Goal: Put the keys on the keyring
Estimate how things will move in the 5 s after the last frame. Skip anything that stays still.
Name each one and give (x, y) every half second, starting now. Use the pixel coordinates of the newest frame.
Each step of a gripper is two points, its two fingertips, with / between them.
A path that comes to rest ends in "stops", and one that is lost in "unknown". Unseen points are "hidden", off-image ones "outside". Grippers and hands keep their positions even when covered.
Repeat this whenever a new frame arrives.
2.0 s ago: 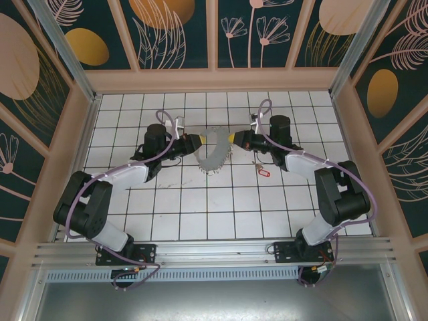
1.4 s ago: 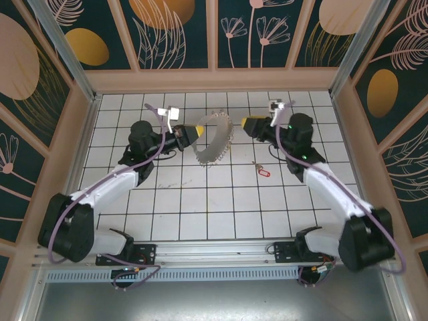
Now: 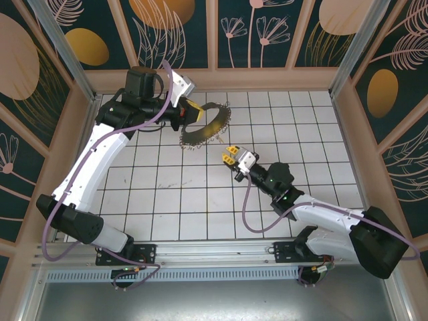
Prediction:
metal keyring plate with small rings: (206, 126) (207, 126) (207, 127) (206, 128) (206, 128) (206, 128) (206, 127) (205, 126) (206, 127) (208, 130) (211, 139)
key with yellow tag: (219, 139) (217, 138) (217, 140) (216, 140) (216, 140) (215, 141) (214, 140) (214, 140) (215, 140) (220, 143) (226, 146)
robot's left gripper: (202, 111)/(202, 112) (202, 112)/(202, 112) (202, 113)/(202, 114) (201, 113)/(202, 114) (201, 113)/(201, 114) (201, 114)/(201, 114) (200, 113)/(200, 114) (199, 113)/(200, 113) (199, 112)/(199, 113) (197, 118)/(198, 118) (197, 133)/(201, 131)
robot's right gripper: (223, 152)/(226, 148) (218, 150)/(221, 147) (215, 145)/(217, 143) (214, 143)/(216, 141) (211, 143)/(213, 140) (210, 143)/(213, 140) (214, 140)/(215, 139) (215, 138)/(215, 138) (218, 139)/(218, 139) (224, 139)/(224, 139) (228, 141)/(228, 141)

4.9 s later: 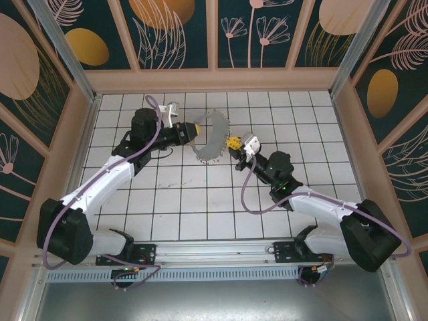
metal keyring plate with small rings: (211, 136) (213, 147) (228, 157) (223, 168) (222, 174) (222, 175) (219, 169) (212, 161) (202, 145) (205, 164) (207, 162)
key with yellow tag: (225, 145) (226, 150) hidden hidden hidden hidden hidden (216, 155) (210, 144) (212, 162) (213, 161)
robot's left gripper: (197, 129)/(200, 128) (195, 141)/(201, 138) (191, 149)/(198, 146) (194, 144)/(200, 148) (202, 158)/(204, 165) (209, 159)/(210, 165) (212, 159)/(213, 164) (206, 155)/(208, 160) (196, 156)/(199, 161) (191, 154)/(194, 159) (192, 156)/(195, 163)
robot's right gripper: (228, 140)/(228, 139) (228, 145)/(228, 145) (226, 150)/(226, 149) (224, 165)/(224, 165) (222, 170)/(222, 170) (221, 170)/(221, 170) (221, 164)/(221, 164) (214, 147)/(214, 147) (213, 137)/(213, 137) (218, 148)/(218, 148) (212, 159)/(212, 159)

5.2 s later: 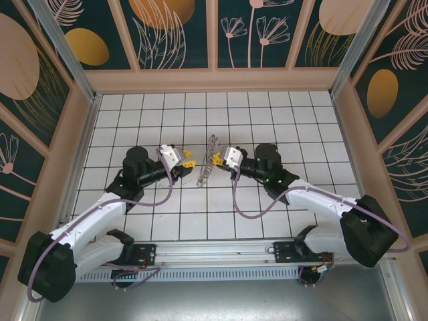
metal keyring plate with small rings: (208, 161) (202, 171) (210, 170) (211, 171) (211, 174) (212, 177) stops
key with yellow tag: (213, 161) (214, 163) (213, 169) (213, 169) (212, 169) (212, 170) stops
robot's left gripper: (192, 155)/(196, 162) (200, 156)/(201, 163) (203, 160)/(204, 168) (206, 165)/(207, 172) (207, 165)/(208, 171) (207, 164)/(208, 171) (206, 164)/(207, 169) (207, 166)/(208, 167) (207, 166)/(207, 167) (206, 166)/(206, 167) (205, 170)/(205, 171)
robot's right gripper: (214, 158)/(214, 158) (214, 161)/(214, 160) (213, 165)/(213, 165) (212, 167)/(212, 167) (212, 167)/(212, 167) (211, 168)/(211, 168) (210, 167)/(210, 167) (210, 167)/(210, 167) (210, 167)/(210, 165) (212, 168)/(213, 162) (218, 164)/(219, 158)

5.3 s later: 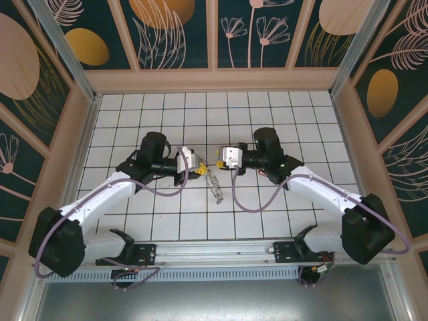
metal keyring plate with small rings: (212, 181) (213, 180) (212, 181) (210, 180) (207, 178) (209, 178) (209, 174) stops
robot's left gripper: (206, 170)/(206, 171) (207, 171)/(207, 171) (208, 171)/(208, 172) (207, 171)/(207, 171) (207, 168)/(207, 169) (207, 167)/(207, 168) (207, 167)/(207, 168) (207, 167)/(207, 168) (206, 167)/(206, 167) stops
robot's right gripper: (216, 161)/(216, 154) (213, 169)/(212, 162) (211, 168)/(210, 166) (214, 167)/(214, 167) (213, 164)/(213, 163) (211, 157)/(212, 153) (216, 168)/(217, 160) (213, 166)/(213, 161) (212, 161)/(212, 161) (209, 154)/(210, 153) (219, 144)/(223, 142)

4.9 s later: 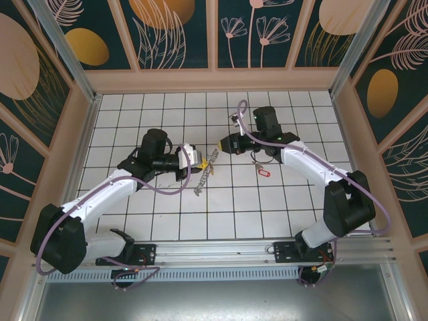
key with yellow tag: (212, 171) (213, 168) (213, 164) stops
robot's right gripper: (218, 145)/(222, 144) (238, 143)/(242, 140) (262, 159)/(266, 159) (257, 166)/(263, 166) (258, 167)/(262, 167) (263, 167)/(265, 167) stops

